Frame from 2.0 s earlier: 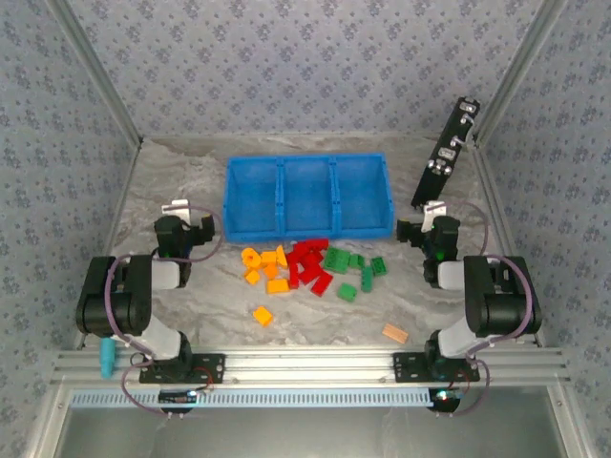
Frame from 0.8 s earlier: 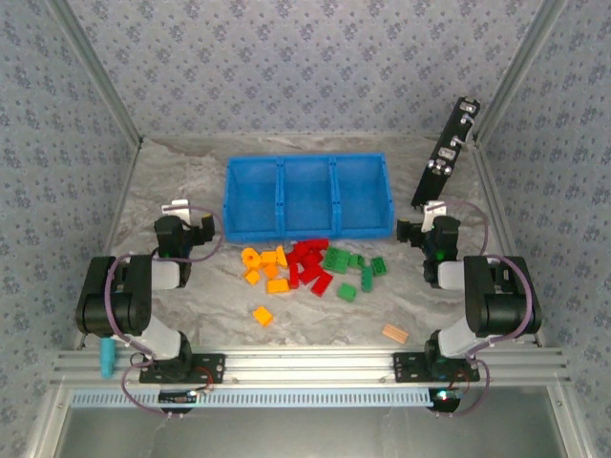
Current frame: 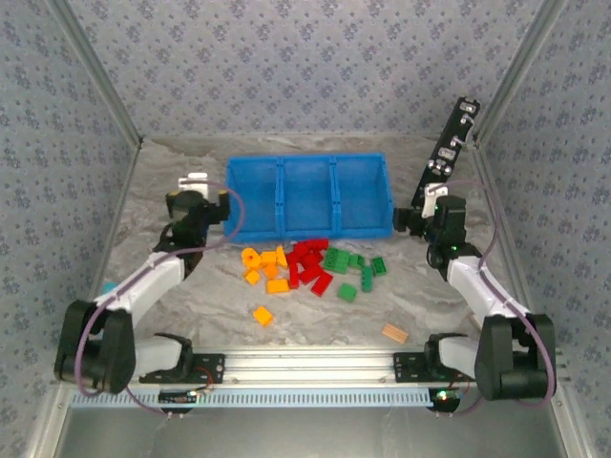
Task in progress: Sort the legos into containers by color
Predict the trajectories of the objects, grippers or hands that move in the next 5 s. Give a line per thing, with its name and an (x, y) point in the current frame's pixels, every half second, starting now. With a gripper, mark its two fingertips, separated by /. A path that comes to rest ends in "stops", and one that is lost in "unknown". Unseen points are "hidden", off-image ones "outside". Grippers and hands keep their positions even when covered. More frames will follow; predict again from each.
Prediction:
robot's left gripper: (181, 195)/(218, 193) (190, 214)/(228, 214) (190, 237)/(227, 238) (201, 242)/(238, 246) (202, 243)/(238, 246) (210, 247)/(246, 253) stops
robot's right gripper: (401, 209)/(433, 209) (369, 262)/(401, 263) (370, 296)/(397, 302) (363, 285)/(390, 291) (362, 285)/(381, 287) (367, 286)/(379, 286) (358, 271)/(369, 270) (358, 267)/(372, 267) (352, 276)/(378, 277) (356, 280)/(380, 282) (366, 281)/(378, 282)

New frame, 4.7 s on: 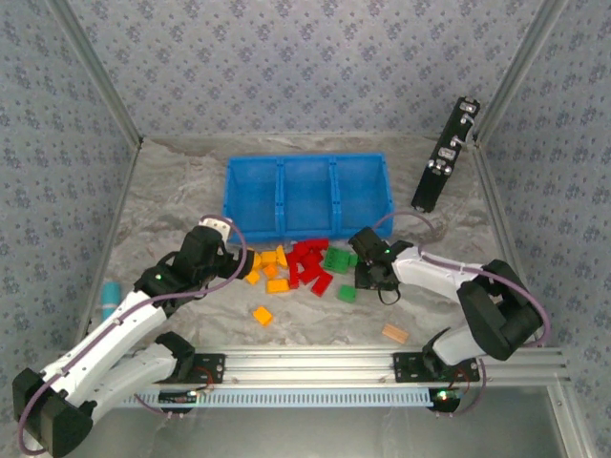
robot's left gripper: (211, 244)/(247, 252) (211, 247)/(247, 255) (216, 251)/(249, 264) (231, 258)/(261, 278) (208, 252)/(242, 273) (187, 188)/(232, 211) (230, 153)/(272, 183) (269, 151)/(304, 173) (282, 149)/(317, 168) stops
robot's right gripper: (362, 281)/(378, 282) (366, 281)/(376, 282) (372, 272)/(380, 273) (365, 225)/(372, 226) (354, 201)/(362, 201) (346, 192)/(363, 191) (347, 217)/(375, 212) (371, 270)/(403, 269) (372, 265)/(399, 266) (376, 263)/(388, 263) (374, 249)/(383, 249)

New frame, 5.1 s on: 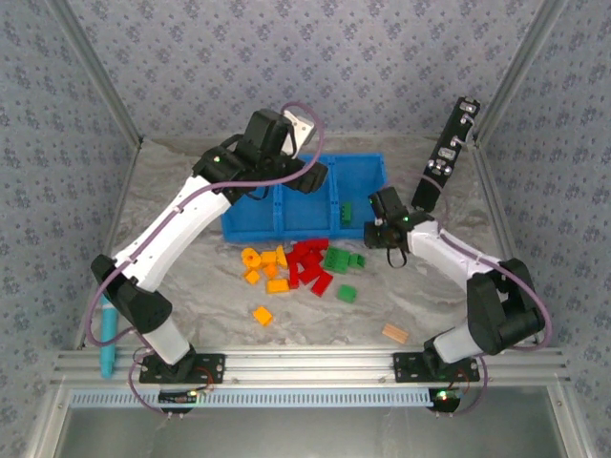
robot's left gripper: (284, 153)/(319, 171) (288, 155)/(323, 171) (286, 163)/(320, 179) (274, 164)/(309, 181) (268, 172)/(303, 188) (264, 177)/(300, 191) stops
robot's right gripper: (371, 237)/(380, 237) (361, 211)/(369, 210) (351, 204)/(367, 202) (355, 209)/(374, 208) (365, 269)/(383, 271) (353, 258)/(369, 262) (350, 253)/(366, 257) (347, 249)/(363, 252) (345, 250)/(359, 252) (350, 251)/(359, 252) (352, 237)/(362, 237)

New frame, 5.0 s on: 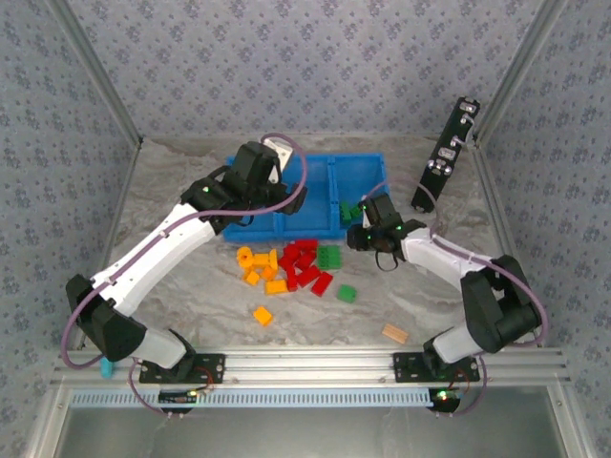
robot's left gripper: (262, 175)/(298, 190) (262, 179)/(297, 194) (258, 180)/(294, 195) (259, 187)/(293, 204) (263, 188)/(296, 205) (259, 196)/(292, 214) (256, 198)/(289, 216) (256, 199)/(289, 217) (256, 193)/(289, 211) (256, 194)/(289, 212) (252, 199)/(285, 217)
robot's right gripper: (352, 238)/(362, 238) (354, 207)/(366, 207) (352, 207)/(365, 206) (352, 265)/(378, 265) (344, 285)/(373, 288) (335, 292)/(365, 292) (347, 293)/(366, 292) (341, 284)/(356, 282) (337, 234)/(352, 231) (352, 201)/(366, 200) (349, 208)/(363, 208)

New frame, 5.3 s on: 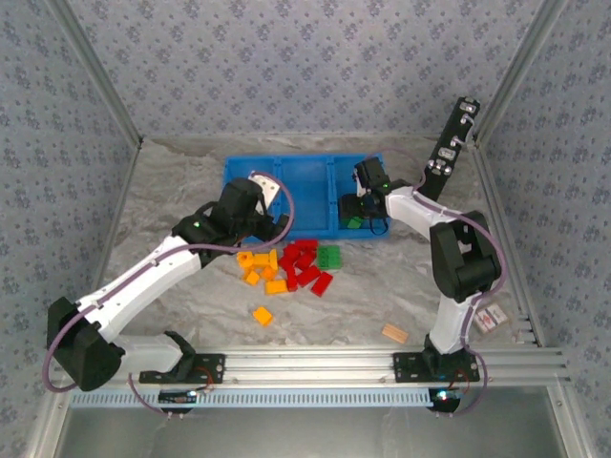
blue three-compartment bin: (305, 197) (296, 227) (280, 248) (283, 229) (297, 216) (291, 197) (294, 180) stops
long green brick: hidden (338, 229) (323, 233) (326, 218) (337, 201) (332, 186) (335, 172) stops
green brick: hidden hidden (326, 219) (333, 207) (346, 194) (342, 183) (344, 171) stops
small green brick: (354, 223) (350, 242) (336, 254) (336, 236) (345, 217) hidden hidden (335, 187) stops
square green brick: hidden (364, 224) hidden (344, 207) (356, 193) hidden hidden hidden hidden (358, 169) (358, 169)
rectangular green brick: (335, 257) (340, 258) hidden (343, 258) (346, 256) (347, 256) (347, 256) (347, 256) (347, 256) (347, 256) hidden
rectangular green brick: (324, 258) (329, 265) hidden (330, 273) stops
red brick: (306, 245) (312, 252) hidden hidden (329, 255) stops
red brick: (292, 252) (294, 259) hidden hidden (312, 260) (307, 254) stops
red brick: (305, 260) (306, 268) hidden (309, 274) stops
yellow ring-shaped piece: (244, 257) (242, 266) hidden hidden (240, 281) stops
small yellow brick: (262, 260) (260, 261) hidden hidden (257, 274) stops
narrow yellow piece: (273, 260) (273, 264) hidden (272, 275) stops
small orange-yellow brick: (268, 273) (265, 276) hidden (263, 285) stops
small yellow brick: (252, 277) (251, 281) hidden (251, 296) stops
robot's right gripper: (344, 211)/(367, 210) (340, 227)/(366, 222) (333, 242)/(358, 235) (346, 231)/(359, 229) (354, 215)/(367, 216) (334, 205)/(358, 208) (333, 188)/(357, 191) (346, 197)/(352, 197) (344, 199)/(356, 197) (348, 256)/(370, 249) (342, 261)/(365, 253)

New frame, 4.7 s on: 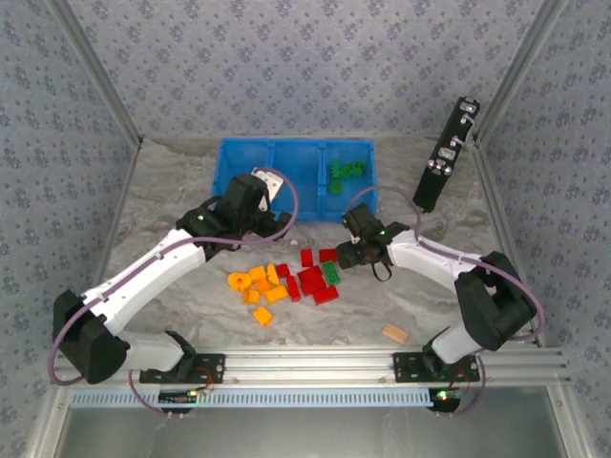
blue three-compartment bin: (295, 179) (295, 179) (295, 179) (295, 179) (295, 179) (296, 179) (307, 184) stops
small green brick: (335, 187) (335, 187) (335, 187) (335, 187) (335, 187) (336, 187) (345, 190) stops
robot's right gripper: (345, 257)/(368, 249) (343, 263)/(364, 256) (346, 260)/(355, 256) (347, 238)/(356, 235) (346, 194)/(355, 192) (351, 195)/(360, 194) (355, 208)/(372, 204) (356, 200)/(370, 197) (347, 212)/(358, 208) (327, 259)/(338, 254) (322, 268)/(338, 261)

